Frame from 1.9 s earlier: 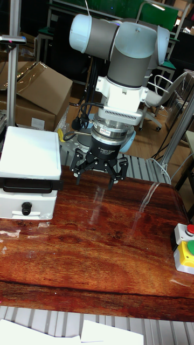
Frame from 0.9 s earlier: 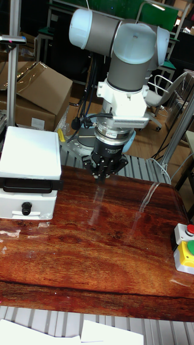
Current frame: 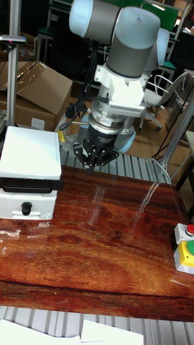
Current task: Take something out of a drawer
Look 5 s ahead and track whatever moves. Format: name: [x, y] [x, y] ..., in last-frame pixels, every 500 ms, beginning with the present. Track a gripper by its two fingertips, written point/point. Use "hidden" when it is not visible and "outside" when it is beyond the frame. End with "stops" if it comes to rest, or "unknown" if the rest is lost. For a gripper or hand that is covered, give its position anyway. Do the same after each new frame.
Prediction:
black two-finger gripper: [89, 174]/[91, 174] [90, 173]/[93, 174] [92, 173]/[94, 173] [92, 173]/[95, 174] [93, 173]/[96, 174] [65, 170]/[68, 170] [42, 172]/[44, 173] [30, 175]/[33, 176] [24, 181]/[27, 181] [25, 185]/[28, 184] [27, 190]/[30, 186]

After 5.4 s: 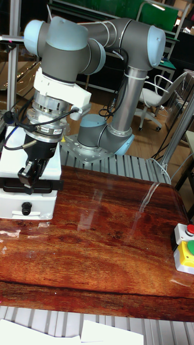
white drawer with black handle: [29, 186] [29, 186] [29, 186] [29, 186] [30, 187] [30, 187] [30, 189] [30, 190] [30, 191] [31, 192] [31, 193]
white and grey switch box: hidden hidden hidden hidden hidden hidden hidden [30, 173] [30, 175] [30, 177] [30, 178]
black two-finger gripper: [28, 193]/[31, 188] [30, 193]/[32, 188] [32, 194]/[34, 187] [34, 194]/[35, 187] [34, 196]/[36, 188] [34, 198]/[36, 190] [34, 201]/[36, 192] [34, 204]/[36, 195] [36, 207]/[38, 198] [37, 209]/[39, 200] [38, 211]/[40, 202]

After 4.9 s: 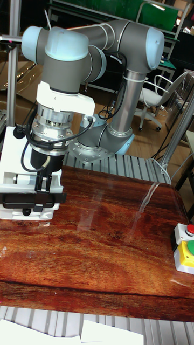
white and grey switch box: [30, 178] [30, 177] [30, 176] [30, 176] [30, 176] [30, 177] [30, 178] [30, 179] [30, 181] stops
black two-finger gripper: [38, 211]/[40, 202] [40, 211]/[42, 201] [43, 211]/[44, 201] [43, 210]/[44, 200] [43, 211]/[44, 201] [43, 213]/[44, 203] [44, 215]/[46, 205] [47, 217]/[48, 207] [49, 219]/[51, 209] [51, 220]/[52, 209] [51, 219]/[52, 209]

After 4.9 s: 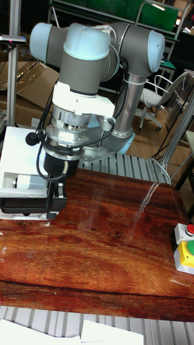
white and grey switch box: [30, 182] [30, 182] [30, 182] [30, 182] [30, 182] [31, 180] [32, 179] stops
black two-finger gripper: [51, 219]/[52, 209] [47, 218]/[49, 208] [44, 217]/[45, 207] [44, 216]/[45, 206] [43, 215]/[45, 206] [46, 213]/[47, 204] [48, 212]/[49, 203] [50, 212]/[51, 203] [51, 212]/[51, 203] [52, 212]/[52, 203] [52, 212]/[53, 202]

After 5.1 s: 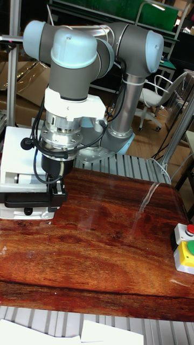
white drawer with black handle: [32, 192] [32, 192] [32, 193] [32, 195] [33, 197] [33, 197] [33, 197] [33, 198] [33, 200] [33, 201] [34, 201]
white and grey switch box: [31, 178] [31, 179] [31, 180] [32, 182] [32, 184] [32, 185] [32, 185] [32, 186] [32, 188] [32, 189] [33, 190]
black two-finger gripper: [52, 212]/[53, 202] [53, 215]/[53, 205] [53, 219]/[54, 208] [54, 222]/[55, 212] [56, 226]/[57, 216] [58, 229]/[59, 218] [54, 225]/[55, 215] [54, 228]/[55, 217] [54, 231]/[55, 220] [55, 233]/[56, 222] [56, 232]/[57, 220]

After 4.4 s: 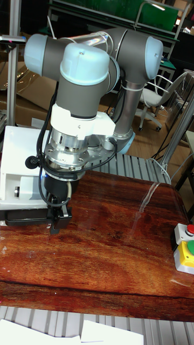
black two-finger gripper: [54, 233]/[55, 223] [56, 232]/[57, 220] [57, 231]/[58, 218] [54, 222]/[59, 211] [47, 209]/[59, 200] [41, 195]/[59, 189] [37, 193]/[59, 189] [33, 194]/[60, 191] [30, 195]/[60, 194] [30, 196]/[61, 195] [28, 197]/[61, 196]

